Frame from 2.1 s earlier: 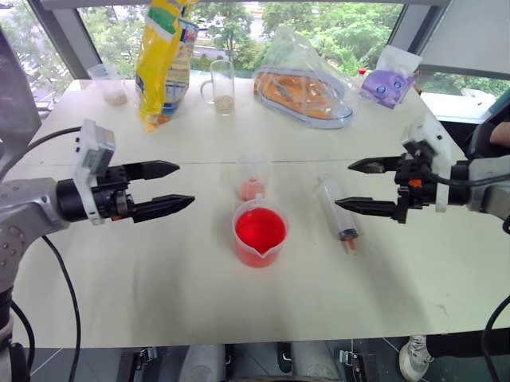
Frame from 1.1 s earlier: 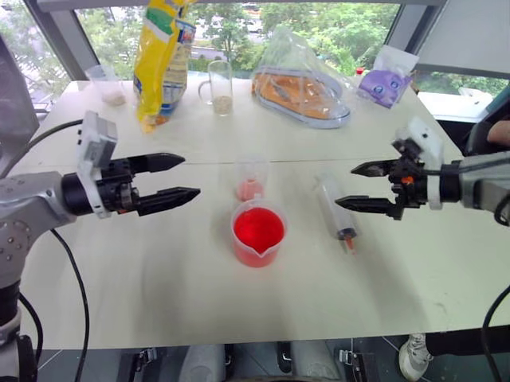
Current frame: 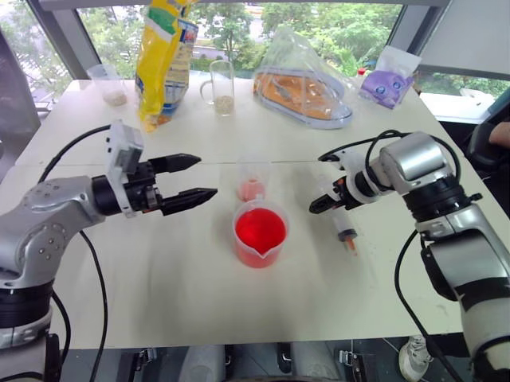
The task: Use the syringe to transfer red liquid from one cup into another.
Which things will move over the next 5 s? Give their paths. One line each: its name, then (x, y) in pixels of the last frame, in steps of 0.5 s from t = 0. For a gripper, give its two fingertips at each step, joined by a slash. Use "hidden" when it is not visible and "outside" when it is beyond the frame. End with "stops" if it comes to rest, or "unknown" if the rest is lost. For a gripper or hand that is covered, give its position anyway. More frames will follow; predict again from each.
clear plastic syringe: (336, 209) (331, 156) (315, 105) (276, 145) (259, 187) (259, 191) (260, 191) (260, 189) (260, 187) (257, 183) (255, 170)
left gripper: (202, 159)/(218, 190) (198, 144)/(215, 175) (203, 116)/(218, 148) (219, 104)/(229, 137) (231, 120)/(236, 159) (248, 135)/(253, 175) (260, 151)/(263, 170) (264, 155)/(264, 161) (264, 148)/(265, 155) (257, 135)/(259, 153) (230, 122)/(236, 157)
right gripper: (325, 193)/(309, 210) (327, 146)/(310, 157) (319, 97)/(296, 109) (281, 136)/(257, 157) (262, 174)/(242, 198) (263, 177)/(244, 201) (264, 178)/(245, 202) (264, 177)/(245, 201) (264, 178)/(246, 201) (261, 178)/(243, 201) (259, 167)/(239, 191)

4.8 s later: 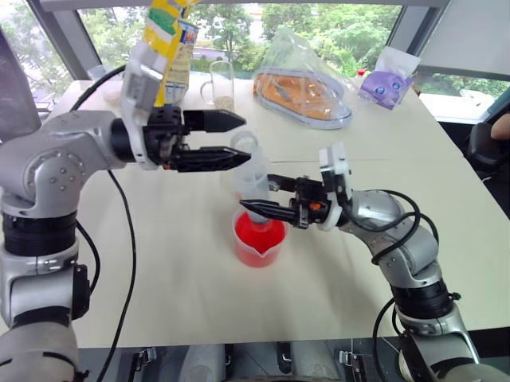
clear plastic syringe: (253, 179) (257, 155) (250, 121) (243, 118) (243, 124) (242, 126) (243, 130) (244, 131) (247, 124) (250, 119) (261, 105)
left gripper: (246, 121)/(252, 156) (205, 123)/(212, 158) (194, 104)/(207, 137) (197, 60)/(217, 91) (226, 54)/(247, 76) (236, 69)/(244, 79) (240, 83)/(243, 88) (241, 89)/(245, 94) (226, 68)/(241, 81) (192, 78)/(212, 97) (193, 113)/(214, 136)
right gripper: (257, 177)/(239, 201) (263, 153)/(240, 177) (255, 118)/(234, 136) (248, 113)/(228, 128) (247, 118)/(227, 132) (246, 120)/(226, 135) (247, 121)/(227, 136) (248, 120)/(228, 135) (251, 113)/(232, 127) (255, 108)/(235, 122) (266, 94)/(246, 106)

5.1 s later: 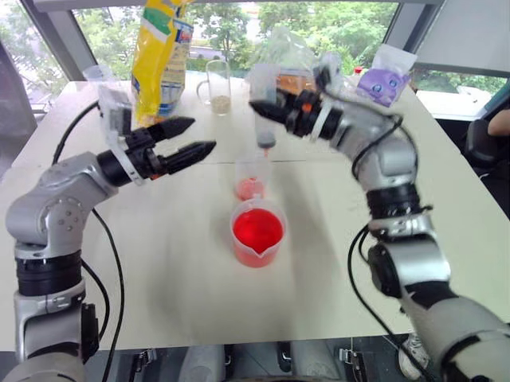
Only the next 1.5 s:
clear plastic syringe: (264, 101) (331, 161) (342, 191) (351, 215)
left gripper: (195, 120)/(216, 143) (202, 150)/(221, 177) (201, 161)/(219, 189) (201, 169)/(218, 199)
right gripper: (269, 91)/(249, 103) (331, 146)/(315, 158) (336, 165)/(319, 175) (339, 180)/(322, 189)

